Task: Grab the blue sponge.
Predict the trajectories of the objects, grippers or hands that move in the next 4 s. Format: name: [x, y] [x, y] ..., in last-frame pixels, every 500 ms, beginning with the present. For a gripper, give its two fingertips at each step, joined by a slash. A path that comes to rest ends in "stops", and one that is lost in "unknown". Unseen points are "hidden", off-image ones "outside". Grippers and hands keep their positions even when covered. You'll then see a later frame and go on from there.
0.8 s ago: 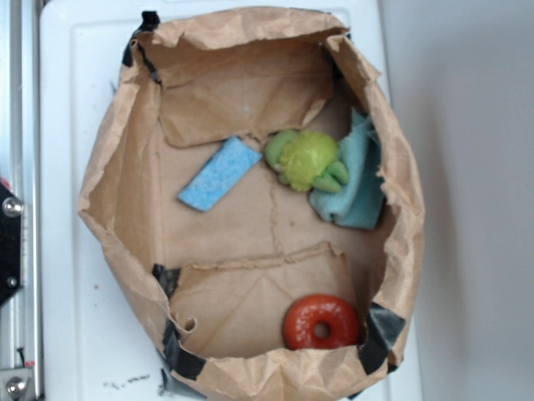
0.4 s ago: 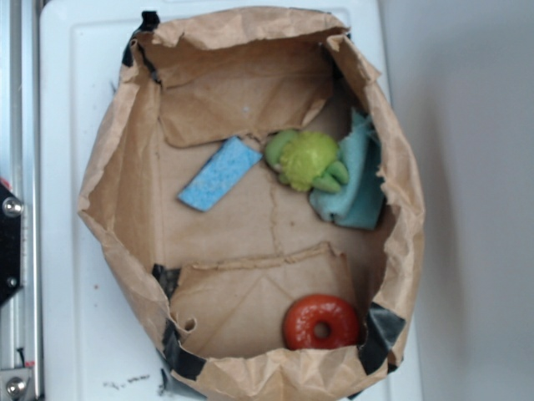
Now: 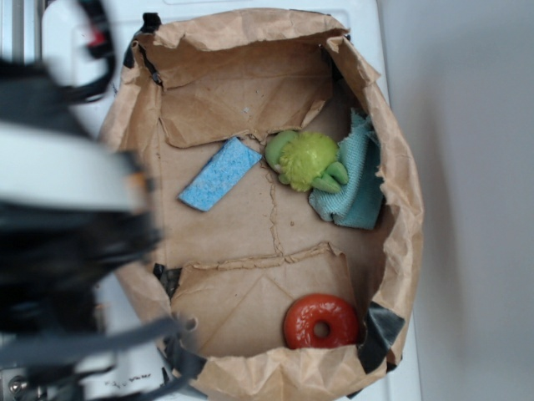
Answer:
blue sponge: [219, 174] [219, 174] [219, 174] [219, 174] [218, 174] [222, 178] [227, 182] hidden hidden
robot gripper: outside outside [247, 242]/[220, 140] [254, 245]/[219, 142] [256, 233]/[210, 142] [252, 216]/[210, 150] [249, 221]/[218, 164] [238, 235]/[220, 174] [227, 249]/[222, 184]

